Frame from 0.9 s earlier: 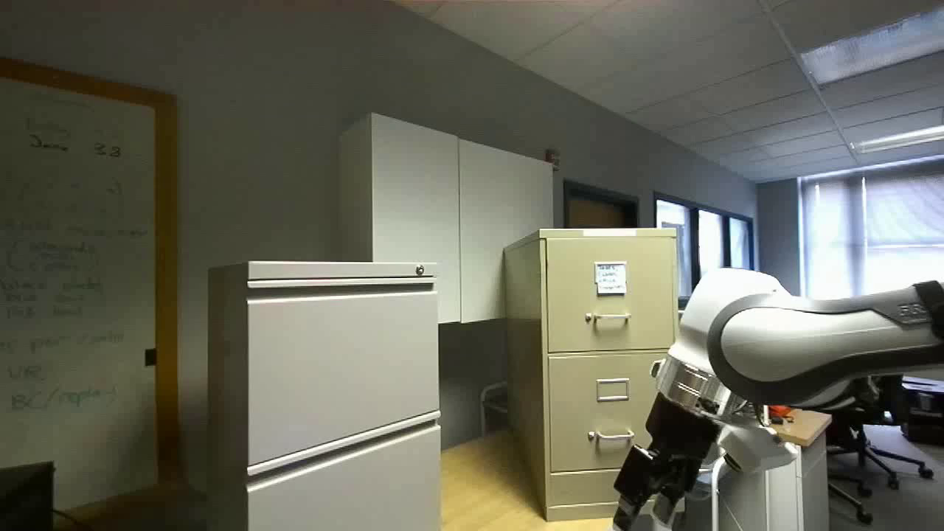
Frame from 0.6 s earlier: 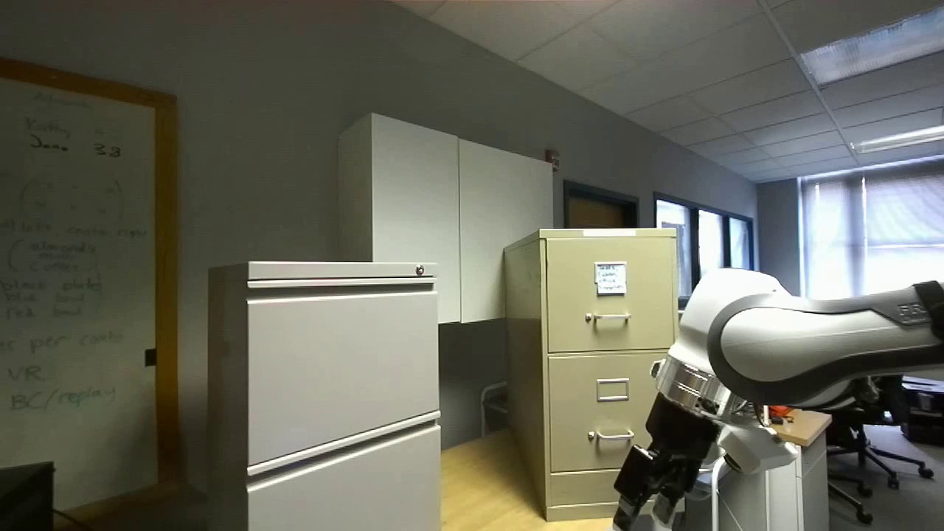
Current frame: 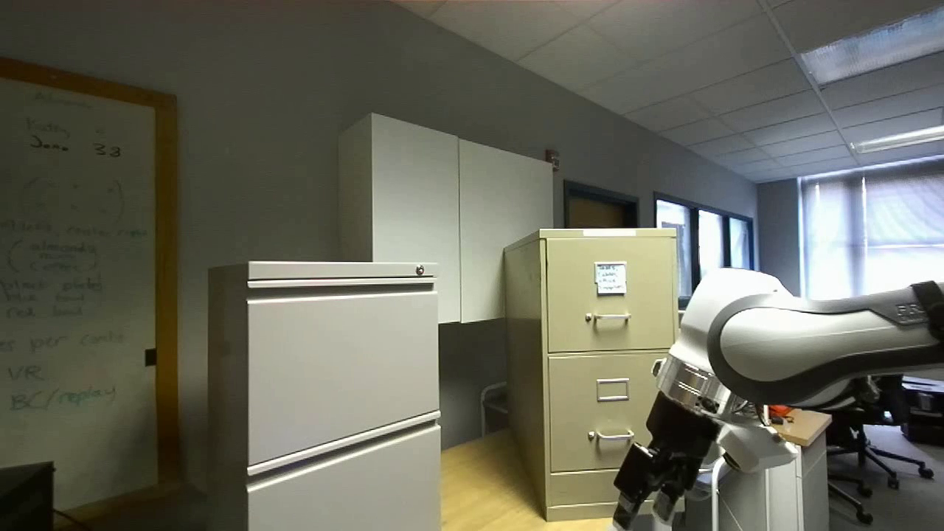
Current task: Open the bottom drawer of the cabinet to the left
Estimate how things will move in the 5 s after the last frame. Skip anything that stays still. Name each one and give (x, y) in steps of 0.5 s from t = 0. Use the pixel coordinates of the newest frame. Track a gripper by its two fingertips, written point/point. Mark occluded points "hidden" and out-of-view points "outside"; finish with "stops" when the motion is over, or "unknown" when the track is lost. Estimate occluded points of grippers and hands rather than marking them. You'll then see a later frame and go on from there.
gripper: (659, 511)/(625, 520) (662, 475)/(625, 475) (675, 447)/(638, 435) (670, 441)/(639, 417) (668, 454)/(641, 426) (671, 435)/(651, 406) (648, 419)/(633, 391) (613, 444)/(600, 414) (624, 459)/(611, 428) (632, 461)/(619, 430) (624, 453)/(614, 428)

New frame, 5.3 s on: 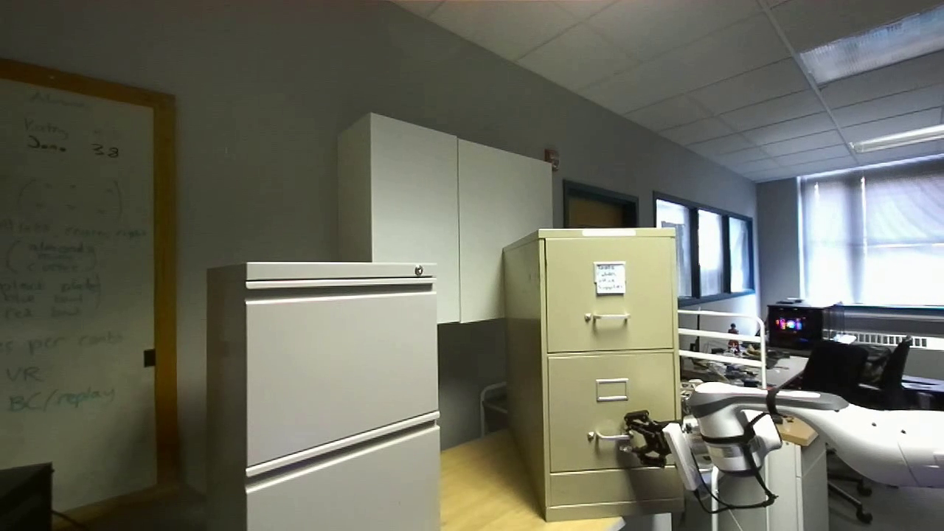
beige filing cabinet drawer: (612, 412) (612, 412) (612, 412) (620, 421) (628, 430) (642, 444) (656, 454) stops
gripper: (621, 450)/(616, 437) (611, 440)/(610, 437) (611, 440)/(610, 438) (614, 444)/(613, 441) (627, 459)/(625, 457) (645, 489)/(644, 486) (670, 516)/(669, 513) (675, 521)/(674, 518) (675, 521)/(674, 518) (678, 525)/(672, 516) outside/(676, 513)

